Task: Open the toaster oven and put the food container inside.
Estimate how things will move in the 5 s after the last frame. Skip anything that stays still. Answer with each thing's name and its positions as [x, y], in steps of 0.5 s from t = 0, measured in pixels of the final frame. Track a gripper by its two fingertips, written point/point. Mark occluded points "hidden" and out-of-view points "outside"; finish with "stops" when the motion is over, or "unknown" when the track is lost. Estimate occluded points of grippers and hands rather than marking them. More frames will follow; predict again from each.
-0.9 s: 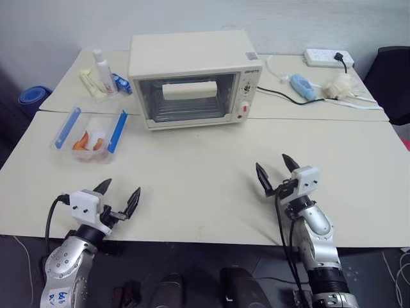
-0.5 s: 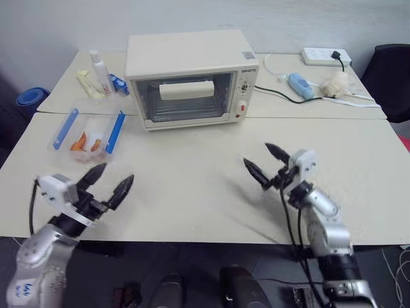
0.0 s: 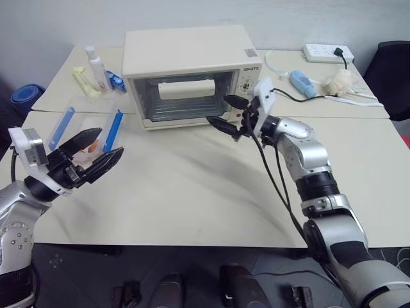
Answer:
glass toaster oven door with white handle: [186, 98] [185, 111] [183, 124] [189, 138] [193, 145] [197, 146] [198, 146] [193, 146] [193, 146] [198, 145] [193, 145]
clear food container with blue clips holding a chicken wing: [85, 135] [84, 136] [82, 137] [85, 134] [90, 133] [96, 132] [97, 133] [92, 134] [83, 134] [111, 138] [184, 136]
left gripper: [102, 129]/[124, 148] [110, 117]/[123, 129] [119, 104]/[122, 109] [148, 133]/[147, 136] [127, 156]/[132, 155] [73, 166]/[90, 158] [43, 163]/[62, 157] [72, 143]/[76, 148] [58, 143]/[61, 147] [70, 131]/[74, 140] [152, 119]/[153, 128]
right gripper: [206, 117]/[224, 97] [202, 137]/[219, 113] [199, 156]/[214, 130] [227, 187]/[239, 161] [240, 195]/[251, 166] [232, 190]/[241, 155] [228, 186]/[236, 147] [232, 190]/[241, 152] [235, 191]/[246, 155] [243, 188]/[256, 154] [250, 189]/[267, 158]

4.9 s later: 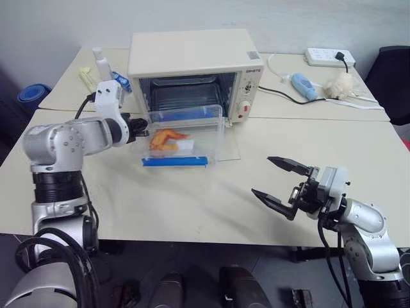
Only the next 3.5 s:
glass toaster oven door with white handle: [193, 145] [193, 145] [190, 145] [193, 145] [190, 145] [185, 145] [182, 144] [181, 136]
clear food container with blue clips holding a chicken wing: [183, 136] [192, 137] [184, 137] [188, 137] [184, 106] [178, 100] [174, 97] [174, 97]
left gripper: [147, 122]/[149, 132] [168, 108]/[168, 114] [110, 126]/[125, 133] [166, 159]/[165, 162] [162, 126]/[162, 130] [151, 136]/[151, 140] [131, 151]/[135, 159] [114, 145]/[127, 162]
right gripper: [251, 189]/[267, 158] [248, 187]/[266, 157] [240, 184]/[250, 164] [207, 176]/[206, 174] [209, 134]/[208, 132] [221, 137]/[220, 134] [242, 147]/[242, 145] [228, 141]/[227, 138]

